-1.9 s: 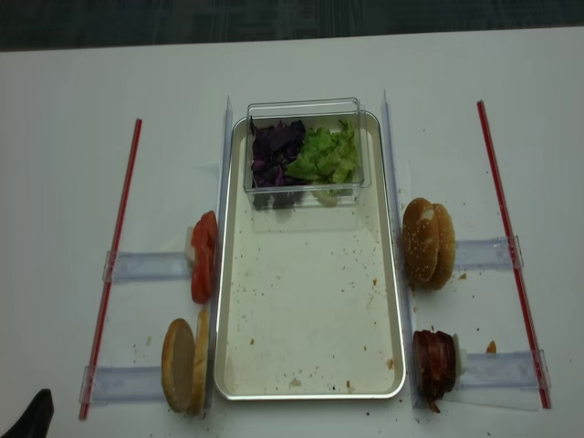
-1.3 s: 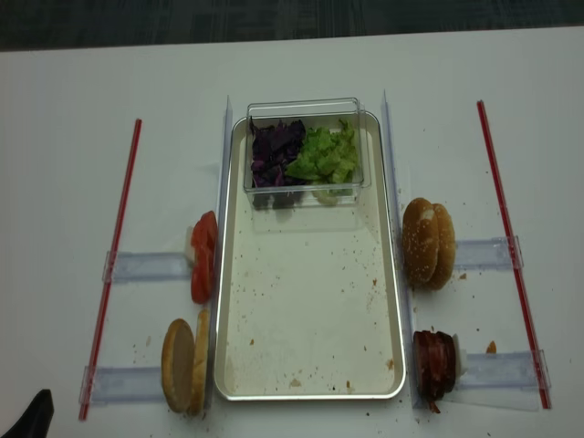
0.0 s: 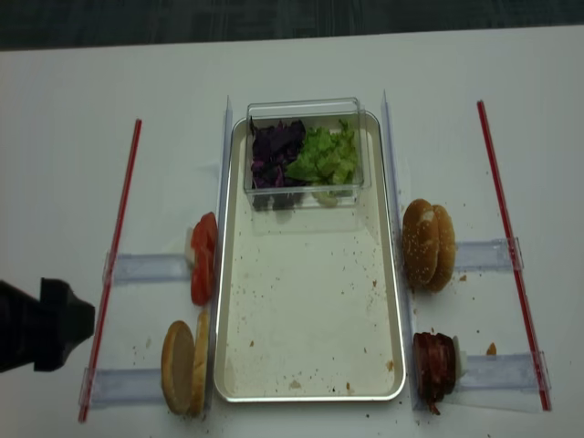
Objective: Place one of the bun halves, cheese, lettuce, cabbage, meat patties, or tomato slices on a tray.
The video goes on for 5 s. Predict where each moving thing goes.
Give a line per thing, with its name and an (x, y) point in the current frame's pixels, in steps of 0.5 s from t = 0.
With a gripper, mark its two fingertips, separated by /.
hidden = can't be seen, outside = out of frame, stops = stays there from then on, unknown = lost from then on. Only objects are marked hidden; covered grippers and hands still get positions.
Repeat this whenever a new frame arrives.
black robot gripper: (89, 336)/(93, 330) (109, 340)/(116, 337) (120, 335)/(129, 333) (165, 357)/(175, 355) (182, 398)/(210, 400) (190, 387)/(220, 391) (187, 361)/(234, 369) (187, 357)/(237, 365) (187, 358)/(237, 365) (189, 357)/(230, 363) (191, 355)/(224, 361)

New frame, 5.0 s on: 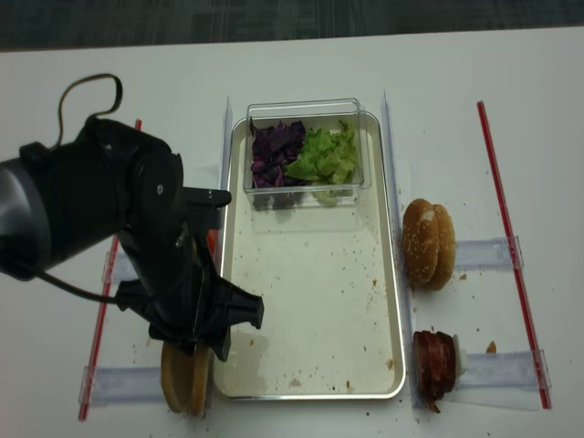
plain bottom bun half: (199, 363) (198, 364) (196, 366) (195, 366) (197, 351) (218, 327) (258, 326) (280, 319) (289, 307) (299, 295) (304, 297)
black robot gripper: (191, 355)/(224, 361) (190, 353)/(215, 359) (189, 351)/(208, 356) (188, 349)/(203, 355) (189, 333)/(204, 339) (208, 306)/(222, 312) (248, 308)/(260, 314) (268, 302)/(279, 308) (276, 291)/(287, 296) (283, 279)/(295, 283) (286, 280)/(297, 285)

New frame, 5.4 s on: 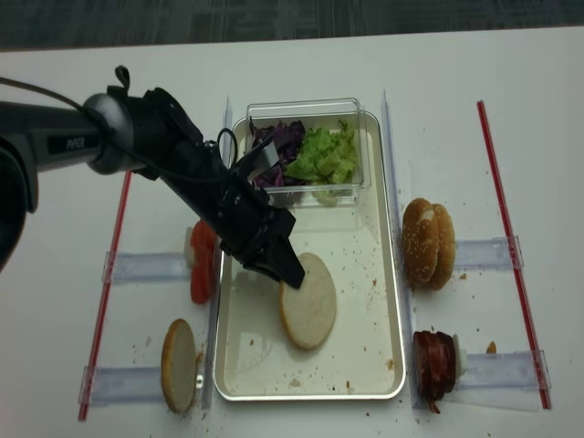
black robot gripper: (287, 284)/(298, 289) (281, 278)/(294, 281) (274, 273)/(290, 270) (274, 249)/(293, 248) (261, 175)/(283, 177) (206, 153)/(234, 160) (175, 144)/(208, 157) (128, 140)/(170, 147) (90, 137)/(138, 140) (75, 126)/(124, 127) outside

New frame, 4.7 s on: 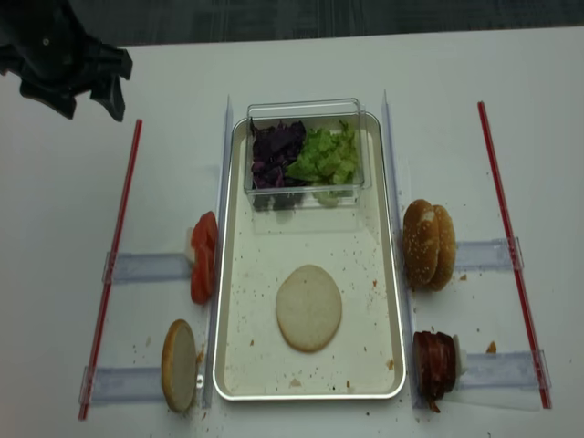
black robot gripper: (70, 119)/(120, 120) outside outside outside outside (37, 407)/(45, 406) (39, 402)/(46, 401) (40, 396)/(47, 396) (40, 394)/(48, 394) stops

